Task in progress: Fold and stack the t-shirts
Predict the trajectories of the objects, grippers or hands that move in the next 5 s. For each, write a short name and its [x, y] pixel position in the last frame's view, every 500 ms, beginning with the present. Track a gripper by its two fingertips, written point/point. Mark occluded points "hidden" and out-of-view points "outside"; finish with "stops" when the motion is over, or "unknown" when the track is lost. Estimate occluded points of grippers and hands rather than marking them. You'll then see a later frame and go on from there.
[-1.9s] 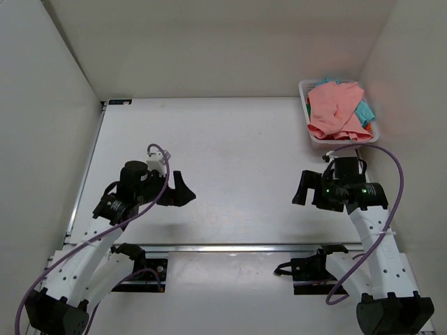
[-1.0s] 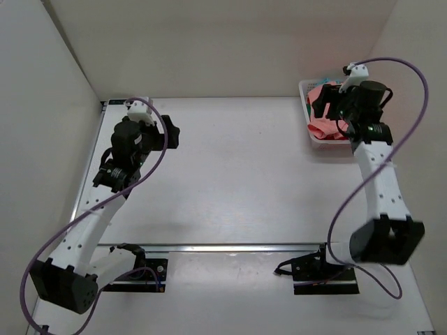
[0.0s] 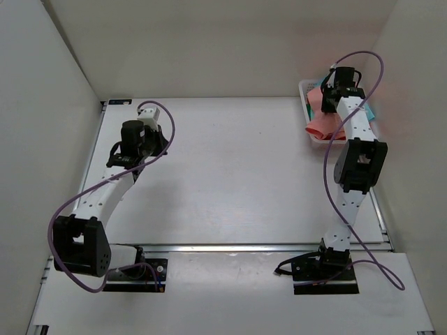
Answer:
pink t-shirt: [334, 114] [279, 110] [233, 149] [228, 158] [228, 158] [228, 158] [226, 158] [221, 154] [203, 135] [211, 147] [211, 118]
robot's left gripper: [168, 142]/[168, 142] [159, 132]/[162, 133] [152, 146]/[161, 146] [187, 183]/[197, 182] [200, 183]/[208, 180] [210, 183]/[213, 181] [208, 172]/[208, 172] [184, 144]/[184, 144] [142, 86]/[142, 86] [124, 66]/[124, 66] [133, 67]/[133, 67]
robot's right gripper: [324, 110]/[327, 110] [285, 54]/[288, 53] [225, 101]/[246, 93] [255, 139]/[270, 137] [252, 159]/[267, 157] [255, 165]/[268, 165] [236, 190]/[247, 191] [244, 183]/[245, 183] [293, 109]/[296, 109] [313, 91]/[316, 91] [292, 68]/[295, 68]

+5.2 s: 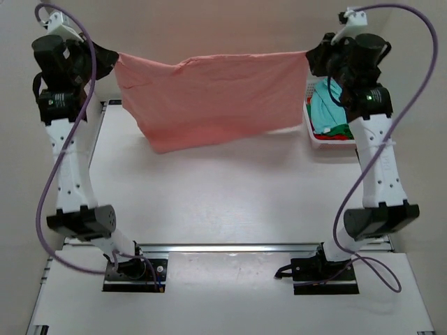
pink t-shirt: [210, 98] [214, 133] [224, 177] [218, 137] [214, 119] [227, 174] [216, 143] [207, 115] [215, 160] [221, 162] [221, 160]
robot's left gripper: [117, 52]/[117, 52] [153, 161]/[153, 161] [150, 148]/[150, 148] [137, 61]/[137, 61] [148, 132]/[148, 132] [144, 128]/[144, 128] [153, 94]/[153, 94] [131, 109]/[131, 109] [165, 196]/[165, 196] [155, 184]/[155, 184] [150, 167]/[150, 167]
robot's right gripper: [307, 54]/[309, 53] [298, 160]/[300, 160] [296, 157]/[298, 157] [286, 67]/[288, 67] [293, 131]/[295, 131] [304, 133]/[306, 133] [280, 80]/[282, 79] [299, 105]/[301, 105] [291, 182]/[293, 182] [304, 193]/[306, 194] [302, 194]/[304, 194]

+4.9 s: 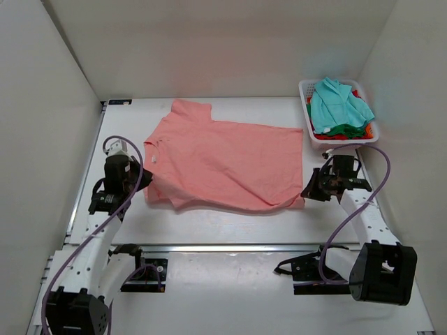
pink t-shirt: [221, 161] [220, 158] [220, 156] [220, 155] [220, 155] [219, 156] [217, 159] [215, 174] stops
robot's left gripper: [151, 173]/[151, 173] [148, 156]/[148, 156] [150, 148]/[150, 148] [153, 139]/[153, 139] [149, 136]/[152, 135] [168, 180]/[169, 180] [171, 192]/[171, 192] [165, 213]/[165, 213] [153, 152]/[157, 151] [152, 133]/[158, 132] [157, 114]/[164, 113]
robot's right gripper: [302, 194]/[304, 195] [302, 189]/[304, 189] [301, 182]/[303, 183] [300, 177]/[302, 177] [294, 169]/[307, 170] [272, 183]/[281, 184] [271, 191]/[279, 192] [273, 206]/[280, 208] [280, 174]/[289, 175] [285, 150]/[291, 151] [282, 153]/[289, 154]

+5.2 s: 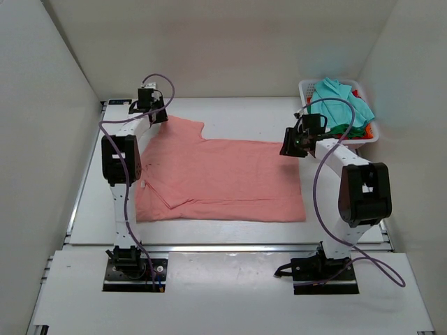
pink t-shirt: [214, 176] [214, 176] [214, 177] [214, 177] [215, 177] [215, 178] [215, 188] [216, 191] stops
robot's left gripper: [159, 119]/[166, 118] [166, 122]/[166, 122] [163, 128]/[163, 128] [158, 131]/[158, 131] [157, 130]/[157, 130] [154, 129]/[154, 129] [147, 151]/[147, 151] [145, 168]/[145, 168] [141, 172]/[141, 172] [136, 177]/[141, 175] [160, 174]/[163, 174]
robot's right gripper: [281, 153]/[289, 154] [283, 144]/[293, 146] [285, 138]/[297, 142] [284, 140]/[295, 143] [288, 142]/[290, 142] [292, 143]/[294, 144] [298, 167]/[300, 168] [297, 182]/[299, 183] [295, 191]/[297, 192] [295, 192]/[299, 194] [286, 171]/[293, 172]

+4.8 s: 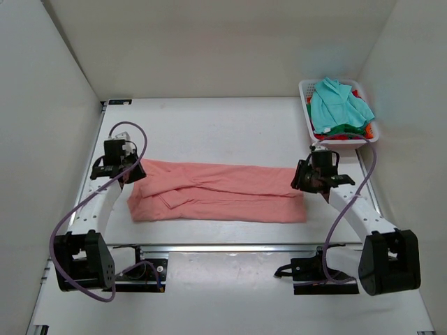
pink t-shirt: [216, 192] [216, 192] [211, 172] [200, 172] [201, 171] [202, 171] [202, 171] [202, 171] [202, 170] [202, 164] [201, 150]
robot's left gripper: [140, 175]/[145, 173] [172, 184]/[173, 184] [193, 132]/[194, 132] [207, 128]/[207, 128] [205, 106]/[208, 105] [185, 195]/[189, 194] [173, 226]/[178, 225] [170, 235]/[178, 233] [179, 237]/[179, 237] [180, 209]/[180, 209] [179, 166]/[179, 166]
robot's right gripper: [292, 184]/[301, 186] [278, 175]/[284, 175] [252, 200]/[256, 200] [209, 223]/[213, 222] [212, 215]/[220, 211] [234, 213]/[243, 212] [229, 230]/[239, 230] [225, 233]/[235, 232] [228, 232]/[231, 232] [225, 211]/[227, 211] [226, 163]/[228, 164]

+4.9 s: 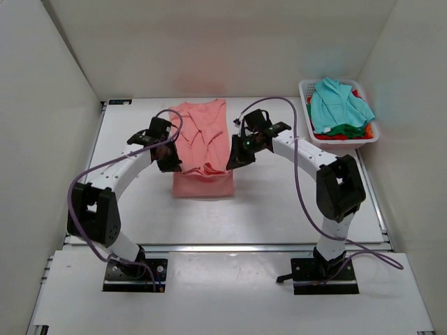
pink t-shirt: [201, 150] [200, 147] [200, 147] [200, 147] [200, 147] [203, 152] [214, 171] [218, 168] [219, 157] [223, 147] [223, 147]
robot's left gripper: [180, 170]/[180, 170] [170, 158]/[178, 154] [166, 164]/[175, 160] [168, 194]/[177, 189] [175, 193]/[181, 189] [175, 192]/[175, 192] [181, 206]/[181, 206] [186, 196]/[186, 196] [190, 146]/[190, 146] [177, 127]/[185, 122] [192, 155]/[204, 150]
robot's right gripper: [226, 169]/[228, 169] [221, 151]/[225, 151] [239, 155]/[249, 155] [230, 185]/[241, 187] [223, 180]/[232, 182] [228, 189]/[230, 189] [240, 214]/[242, 214] [242, 204]/[244, 204] [246, 148]/[248, 149] [252, 123]/[260, 126] [256, 148]/[264, 150]

